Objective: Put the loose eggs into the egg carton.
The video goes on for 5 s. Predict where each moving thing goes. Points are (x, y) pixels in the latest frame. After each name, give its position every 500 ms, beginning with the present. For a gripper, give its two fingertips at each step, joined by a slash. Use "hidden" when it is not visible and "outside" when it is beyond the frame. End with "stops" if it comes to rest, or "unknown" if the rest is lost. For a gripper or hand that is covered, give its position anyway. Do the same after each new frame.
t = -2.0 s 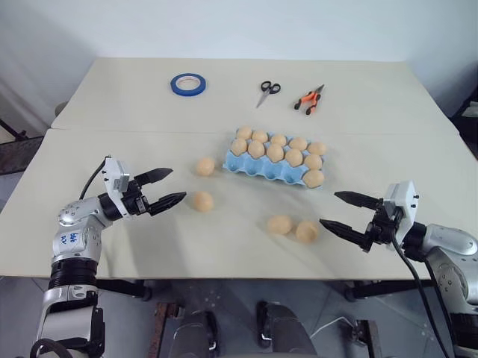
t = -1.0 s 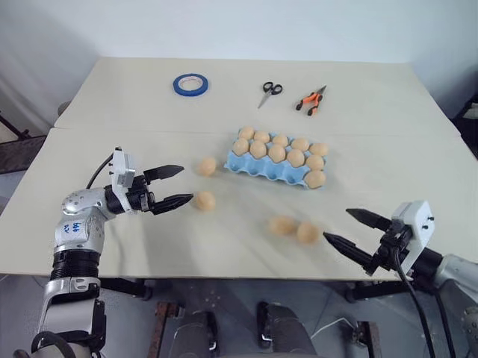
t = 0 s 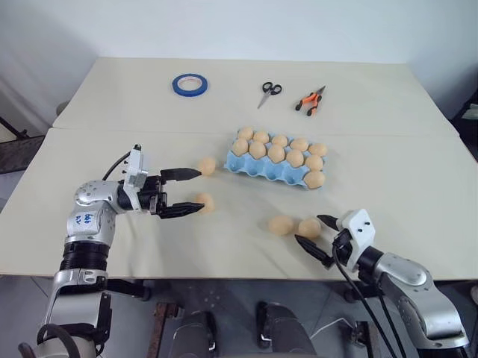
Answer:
brown egg: (309, 228) (306, 220) (314, 170) (297, 160) (292, 172) stops
left gripper: (202, 173)/(205, 205) (205, 183)/(207, 216) (206, 182)/(209, 214) (204, 180)/(211, 212) (201, 178)/(208, 210) (202, 172)/(209, 204) (199, 172)/(207, 204) (196, 172)/(204, 203) stops
right gripper: (317, 216)/(294, 235) (314, 214)/(297, 227) (323, 167)/(305, 180) (307, 159)/(290, 170) (307, 149)/(284, 170) (329, 189)/(308, 215) (312, 198)/(295, 220) (294, 206)/(281, 224) (278, 212)/(271, 223) stops

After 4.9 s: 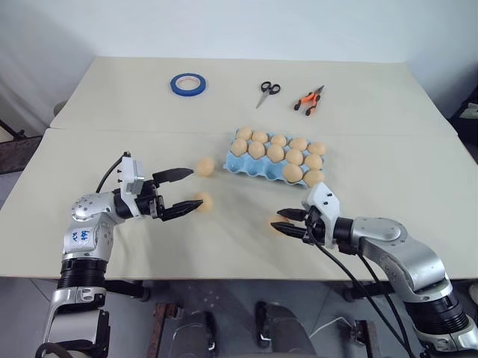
brown egg: (280, 225) (280, 225) (280, 225) (280, 212) (279, 182) (275, 166) stops
left gripper: (194, 172)/(204, 201) (194, 170)/(203, 200) (193, 170)/(204, 199) (193, 169)/(204, 198) (192, 167)/(203, 197) (191, 164)/(203, 194) (183, 164)/(197, 192) (163, 166)/(185, 188) (176, 179)/(199, 198) (189, 192)/(214, 207) (197, 190)/(218, 202)
right gripper: (276, 212)/(270, 224) (278, 208)/(274, 217) (283, 207)/(272, 223) (283, 199)/(268, 219) (284, 171)/(268, 185) (280, 155)/(262, 170) (287, 157)/(269, 181) (311, 174)/(297, 201) (318, 184)/(306, 212) (325, 193)/(314, 222) (324, 194)/(313, 223)

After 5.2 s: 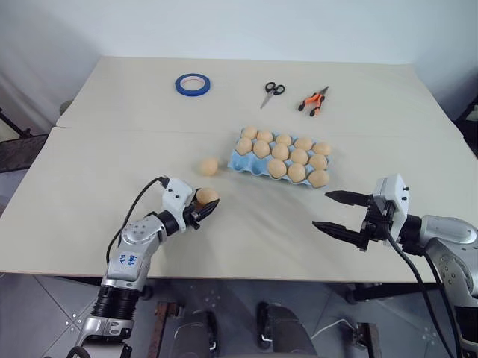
brown egg: (207, 197) (246, 161) (259, 159) (259, 163) (260, 164) (260, 164) (260, 164) (261, 164) (261, 164) (258, 164) (256, 163)
brown egg: (209, 166) hidden (212, 166) hidden (212, 166) (212, 166) (212, 166) (221, 147) (230, 140) (234, 150) (238, 160)
left gripper: (201, 189)/(220, 199) (239, 154)/(259, 165) (251, 149)/(273, 162) (234, 151)/(257, 171) (173, 188)/(196, 207) (185, 157)/(208, 175) (203, 157)/(222, 171) (216, 139)/(234, 151) (212, 133)/(230, 147) (197, 143)/(212, 162) (181, 153)/(194, 177)
right gripper: (324, 194)/(312, 223) (325, 192)/(311, 219) (326, 194)/(311, 221) (326, 193)/(311, 219) (325, 193)/(310, 220) (321, 190)/(307, 217) (321, 191)/(307, 218) (323, 192)/(307, 217) (327, 191)/(311, 216) (334, 188)/(318, 213) (340, 185)/(324, 211)

